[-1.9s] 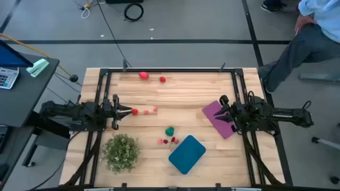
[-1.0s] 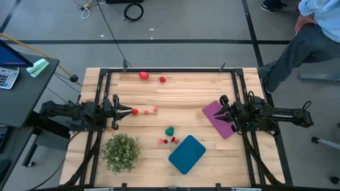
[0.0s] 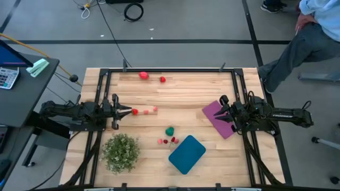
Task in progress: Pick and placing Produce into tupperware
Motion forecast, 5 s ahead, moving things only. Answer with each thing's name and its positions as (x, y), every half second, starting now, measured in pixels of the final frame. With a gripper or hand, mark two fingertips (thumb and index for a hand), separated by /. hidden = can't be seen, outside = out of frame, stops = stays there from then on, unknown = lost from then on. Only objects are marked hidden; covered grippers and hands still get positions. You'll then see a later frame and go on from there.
robot's left gripper: (132, 108)/(132, 111) (131, 108)/(131, 111) (126, 100)/(126, 103) (119, 95)/(119, 96) (116, 77)/(120, 83) (121, 60)/(125, 67) (134, 63)/(136, 71) (142, 76)/(143, 82) (145, 77)/(145, 83) (142, 72)/(143, 79) (145, 71)/(145, 78)
robot's right gripper: (215, 118)/(214, 115) (215, 118)/(214, 115) (215, 118)/(214, 115) (215, 118)/(214, 115) (215, 111)/(214, 108) (213, 105)/(213, 100) (193, 91)/(196, 82) (188, 84)/(192, 77) (189, 83)/(193, 76) (189, 81)/(193, 75) (189, 79)/(193, 72)

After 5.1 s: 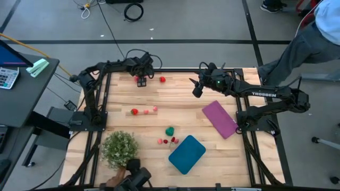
pink oval fruit: (137, 77) (130, 77) (129, 79) (128, 79) (128, 77) (127, 77) (127, 77) (128, 77) (130, 77) stops
operator's left hand: (120, 181)/(123, 167) (122, 184)/(124, 170) (129, 189)/(127, 179) (126, 190)/(122, 182) (120, 189)/(114, 181) (113, 188)/(108, 180) (107, 188)/(103, 179) (105, 187)/(100, 178) (106, 185)/(103, 174) (106, 184)/(104, 173) (107, 184)/(105, 172)
bystander's hand: outside outside (312, 36)/(296, 40) (319, 27)/(299, 34) (316, 27)/(296, 33) stops
robot's left gripper: (143, 71)/(144, 78) (143, 73)/(145, 80) (146, 75)/(148, 81) (140, 78)/(143, 84) (134, 77)/(136, 83) (131, 73)/(134, 79) (126, 76)/(130, 83) (124, 78)/(128, 84) (126, 76)/(129, 82) stops
robot's right gripper: (189, 78)/(193, 72) (190, 80)/(194, 74) (190, 81)/(194, 75) (190, 81)/(194, 75) (191, 82)/(195, 76) (191, 83)/(195, 77) stops

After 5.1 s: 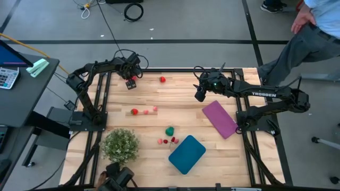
pink oval fruit: (132, 77) (132, 78) (131, 78) (131, 78) (136, 79) (151, 93) (172, 125) (183, 135) (192, 141) (188, 144) (187, 150)
teal tupperware: (187, 154) (187, 154) (187, 154) (187, 154) (187, 154) (187, 154) (187, 154) (187, 154) (186, 153) (184, 148) (185, 147)
robot's left gripper: (129, 75)/(131, 82) (128, 74)/(132, 81) (129, 75)/(133, 82) (130, 78)/(133, 84) (133, 76)/(137, 81) (155, 92)/(157, 98) (176, 124)/(174, 132) (188, 133)/(186, 141) (195, 139)/(194, 147) (188, 144)/(188, 152) (189, 141)/(188, 150)

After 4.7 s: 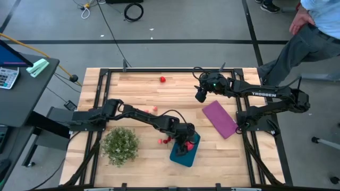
pink oval fruit: (189, 145) (186, 153) stops
robot's left gripper: (189, 143)/(188, 151) (188, 136)/(187, 144) (168, 85)/(168, 93) (133, 50)/(137, 55) (128, 42)/(132, 48) (122, 38)/(126, 44) stops
robot's right gripper: (194, 86)/(198, 80) (194, 86)/(198, 80) (194, 86)/(198, 81) (182, 92)/(184, 85) (167, 83)/(168, 77) (158, 85)/(160, 78) (157, 81)/(160, 75) (156, 79)/(160, 73) (156, 80)/(159, 74) (155, 75)/(159, 70) (156, 75)/(160, 71)

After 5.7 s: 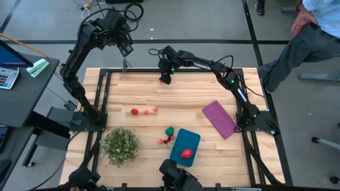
operator's left hand: (79, 189)/(74, 186) (79, 189)/(74, 186) (79, 189)/(74, 186) (79, 189)/(74, 186) outside outside outside (141, 187)/(140, 177) (140, 182)/(144, 168) stops
operator's right hand: outside outside outside (177, 178)/(175, 167) (183, 188)/(186, 179) outside outside outside outside outside outside
robot's left gripper: (121, 34)/(125, 40) (122, 34)/(126, 39) (121, 34)/(126, 39) (121, 34)/(126, 39) (126, 38)/(130, 42) (134, 57)/(136, 60) (157, 80)/(158, 83) (156, 74)/(157, 80) (157, 72)/(158, 78) stops
robot's right gripper: (160, 80)/(161, 74) (161, 83)/(161, 77) (165, 82)/(164, 75) (165, 82)/(163, 75) (170, 78)/(169, 71) (185, 83)/(186, 80) (194, 98)/(195, 95) stops

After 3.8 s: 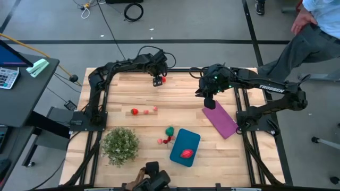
bystander's hand: (317, 24)/(294, 34) (316, 23)/(294, 34) (315, 22)/(293, 33) (313, 21)/(292, 32) outside outside outside outside (303, 29)/(308, 35) (302, 33)/(308, 41) (296, 46)/(300, 54)
robot's left gripper: (159, 72)/(160, 79) (158, 71)/(159, 77) (158, 72)/(160, 78) (159, 73)/(160, 79) (159, 74)/(162, 80) (163, 74)/(166, 80) (161, 73)/(164, 79) (161, 73)/(165, 79) (162, 73)/(165, 77) (164, 74)/(166, 78) (172, 94)/(173, 98)

